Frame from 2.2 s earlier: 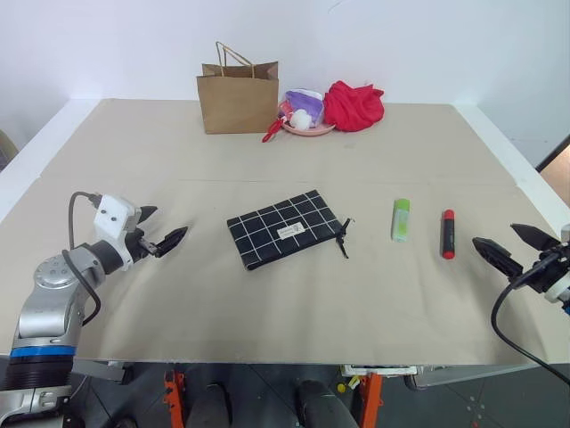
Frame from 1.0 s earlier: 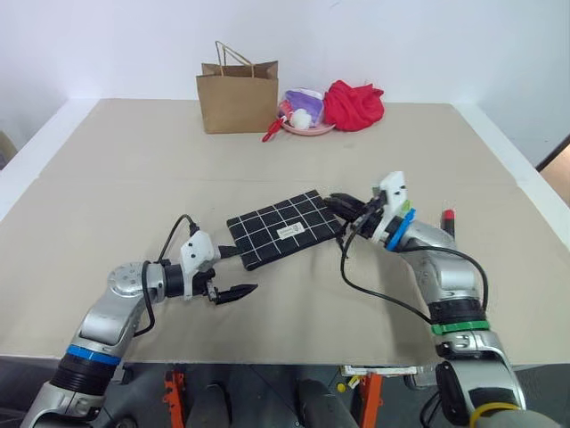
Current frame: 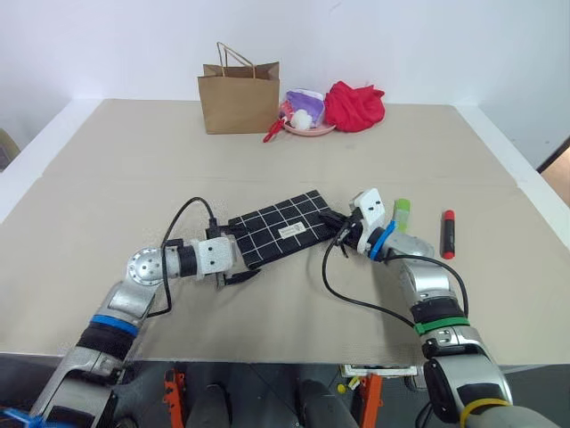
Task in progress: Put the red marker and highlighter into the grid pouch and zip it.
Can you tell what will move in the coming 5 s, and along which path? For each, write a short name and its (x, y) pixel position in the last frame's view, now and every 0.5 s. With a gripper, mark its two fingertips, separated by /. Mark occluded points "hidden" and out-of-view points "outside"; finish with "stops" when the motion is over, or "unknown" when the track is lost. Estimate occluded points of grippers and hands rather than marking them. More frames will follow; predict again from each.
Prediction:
black grid pouch: (284, 229) (286, 227) (288, 224) (289, 223) (289, 225) (292, 225) (299, 227) (305, 235) (308, 237) stops
green highlighter: (401, 220) (401, 220) (401, 220) (401, 220) (401, 220) (401, 220) (403, 221) (404, 221) (403, 221) (397, 221) (386, 207)
left gripper: (248, 228)/(261, 269) (254, 228)/(264, 258) (257, 231)/(263, 246) (259, 234)/(262, 238) (261, 238)/(264, 243) (263, 240)/(267, 245) (269, 244)/(272, 250) (273, 248)/(276, 253) (271, 244)/(274, 249) stops
right gripper: (318, 216)/(322, 212) (324, 223)/(334, 214) (332, 233)/(350, 218) (340, 239)/(361, 221) (346, 226)/(351, 220) (319, 233)/(321, 229) (280, 250)/(281, 245) (281, 275)/(293, 249) (343, 243)/(368, 232) (382, 226)/(406, 223) (384, 220)/(397, 213)

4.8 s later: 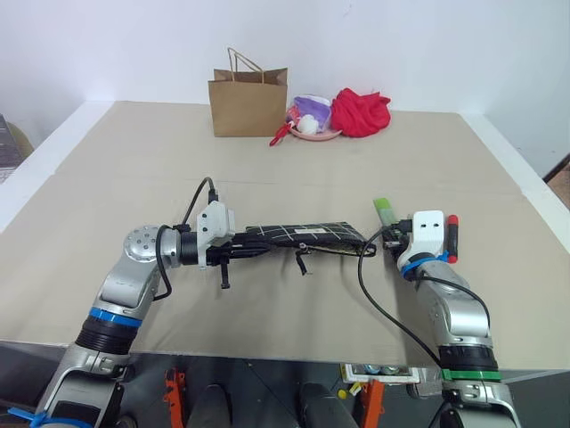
black grid pouch: (309, 238) (313, 239) (314, 242) (319, 244) (323, 245) (328, 251) (329, 252) stops
green highlighter: (389, 220) (381, 188) (379, 268) (372, 262) (348, 256) hidden hidden hidden hidden hidden hidden
red and black marker: (452, 239) (458, 239) (458, 240) (459, 241) (462, 242) (460, 240) (464, 242) (465, 243) (388, 263) (379, 265) (370, 267)
left gripper: (270, 241)/(273, 247) (272, 241)/(274, 246) (273, 248)/(276, 253) (281, 251)/(284, 256) (289, 255)/(292, 260) (288, 256)/(291, 261) (288, 256)/(290, 261) (289, 253)/(291, 259) (289, 253)/(291, 259) (293, 255)/(295, 260) (297, 257)/(299, 262)
right gripper: (385, 229)/(396, 225) (382, 205)/(398, 194) (391, 284)/(395, 265) (384, 281)/(388, 259) (359, 286)/(366, 252) (426, 241)/(456, 229) (450, 247)/(476, 245) (459, 249)/(471, 244) (403, 278)/(407, 262) (390, 278)/(393, 262) (376, 278)/(379, 261)

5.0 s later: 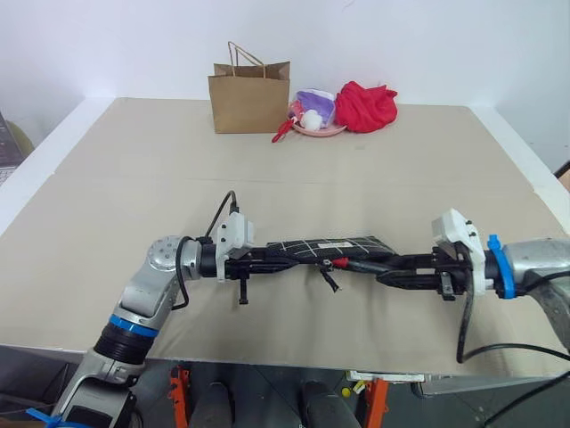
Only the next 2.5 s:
right gripper: (376, 278)/(379, 261) (346, 284)/(347, 253) (325, 300)/(324, 250) (313, 279)/(314, 257) (351, 261)/(353, 255) (410, 246)/(411, 240)

